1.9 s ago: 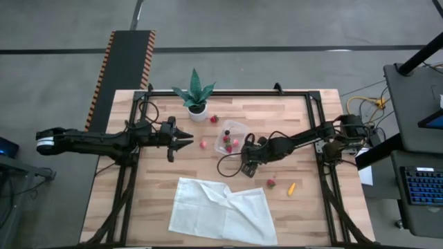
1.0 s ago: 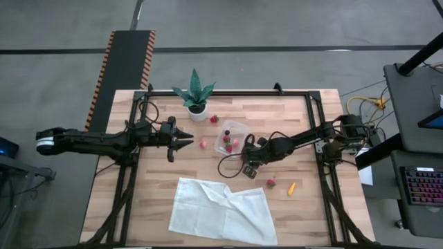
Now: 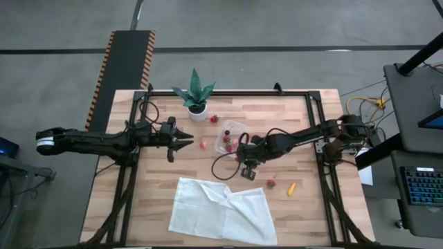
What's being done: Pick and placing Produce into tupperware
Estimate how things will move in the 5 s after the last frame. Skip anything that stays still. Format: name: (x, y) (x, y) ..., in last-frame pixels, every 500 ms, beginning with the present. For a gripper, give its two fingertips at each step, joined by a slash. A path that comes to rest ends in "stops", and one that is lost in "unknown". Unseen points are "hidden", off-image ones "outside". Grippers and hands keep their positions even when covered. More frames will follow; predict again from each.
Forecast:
red strawberry: (239, 157) (235, 149) (232, 133) stops
robot's right gripper: (245, 161)/(245, 161) (241, 151)/(241, 151) (237, 134)/(237, 134) (235, 138)/(235, 138) (235, 139)/(236, 135) (260, 149)/(261, 144) (277, 180)/(276, 175) (275, 186)/(274, 181) (275, 193)/(274, 189) stops

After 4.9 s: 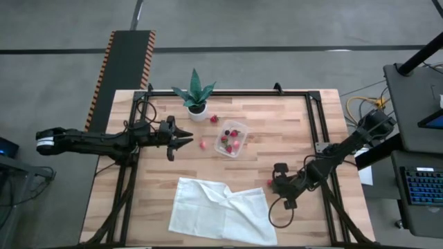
strawberry with large green leaves: (271, 183) (271, 183) (271, 183) (271, 183) (270, 182) (265, 178) (261, 173) (250, 152) (242, 137) (236, 133) (234, 133)
robot's right gripper: (272, 192)/(271, 188) (271, 191)/(270, 187) (270, 189)/(270, 186) (270, 190)/(269, 186) (270, 189)/(269, 187) (269, 188)/(269, 188) (260, 179)/(260, 178) (248, 156)/(248, 156) (241, 139)/(241, 139) (234, 132)/(234, 132) (234, 132)/(234, 132)

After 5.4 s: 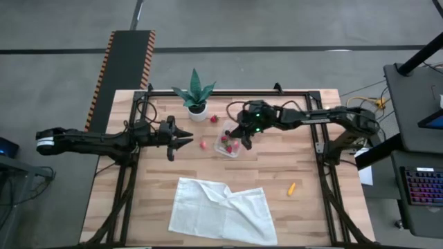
robot's right gripper: (230, 135)/(230, 135) (226, 139)/(226, 139) (228, 139)/(228, 139) (229, 139)/(229, 139) (229, 141)/(229, 138) (251, 147)/(250, 142) (279, 141)/(278, 136) (292, 154)/(290, 149) (306, 170)/(304, 166) (301, 175)/(299, 171) (298, 183)/(297, 179)

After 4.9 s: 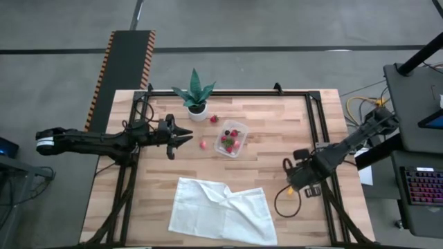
robot's right gripper: (302, 178)/(300, 174) (297, 197)/(294, 192) (298, 191)/(295, 185) (296, 197)/(292, 189) (294, 198)/(289, 190) stops

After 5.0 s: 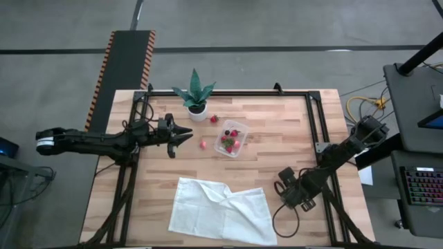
robot's right gripper: (293, 195)/(288, 187) (292, 193)/(288, 188) (290, 191)/(290, 190) (289, 191)/(289, 191) (267, 178)/(267, 178) (237, 150)/(237, 150) (229, 132)/(229, 132) (227, 124)/(227, 123) (231, 127)/(232, 127) (226, 134)/(226, 134) (223, 135)/(223, 134)

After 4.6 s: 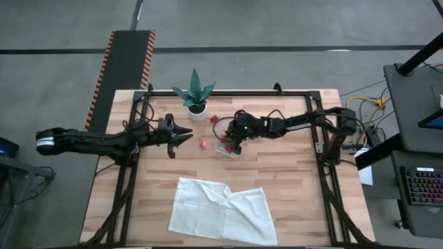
robot's left gripper: (192, 130)/(193, 134) (192, 131)/(193, 135) (192, 131)/(193, 135) (192, 131)/(193, 135) (192, 131)/(193, 135) (192, 131)/(193, 135) (193, 132)/(193, 135) (193, 132)/(193, 136) (192, 129)/(193, 133) (193, 131)/(194, 136) (195, 135)/(196, 144)
robot's right gripper: (225, 135)/(225, 135) (222, 134)/(222, 133) (227, 136)/(227, 136) (233, 136)/(233, 135) (231, 137)/(232, 133) (227, 134)/(228, 130) (219, 120)/(220, 116) (220, 118)/(220, 114) (235, 118)/(235, 118) (247, 127)/(247, 125) (246, 132)/(246, 125)

